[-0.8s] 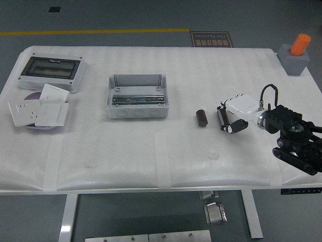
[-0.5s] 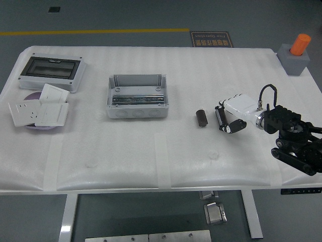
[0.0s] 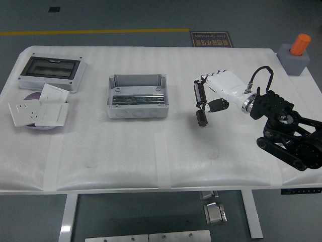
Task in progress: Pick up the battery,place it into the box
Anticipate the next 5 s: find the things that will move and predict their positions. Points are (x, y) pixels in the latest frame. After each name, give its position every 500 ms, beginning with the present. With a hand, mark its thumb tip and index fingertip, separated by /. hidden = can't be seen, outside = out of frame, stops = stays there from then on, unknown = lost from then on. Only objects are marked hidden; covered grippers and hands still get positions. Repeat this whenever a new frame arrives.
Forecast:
dark cylindrical battery: (200, 93) (172, 77) (155, 81) (153, 101) stops
dark cylindrical battery: (202, 118) (202, 118) (202, 118) (202, 118) (202, 118) (201, 118) (195, 118) (189, 119) stops
white five-fingered robot hand: (197, 105)/(195, 82) (167, 89)/(169, 65) (146, 84)/(152, 57) (148, 89)/(158, 56) (183, 116)/(189, 84) (193, 134)/(197, 103) (195, 134)/(197, 107) (195, 132)/(196, 109) (192, 128)/(192, 109) (190, 129)/(191, 110) (187, 129)/(188, 110)

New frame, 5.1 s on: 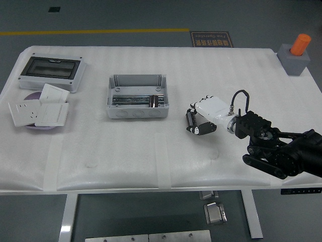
dark cylindrical battery: (191, 120) (183, 96) (154, 80) (148, 89) (122, 97) (119, 98) stops
white five-fingered robot hand: (187, 129)/(188, 110) (179, 105)/(179, 86) (150, 89)/(150, 69) (142, 90)/(143, 64) (144, 87)/(151, 51) (177, 82)/(190, 45) (203, 71)/(219, 40) (218, 65)/(234, 39) (226, 64)/(244, 40) (224, 68)/(240, 44) (221, 70)/(236, 48)

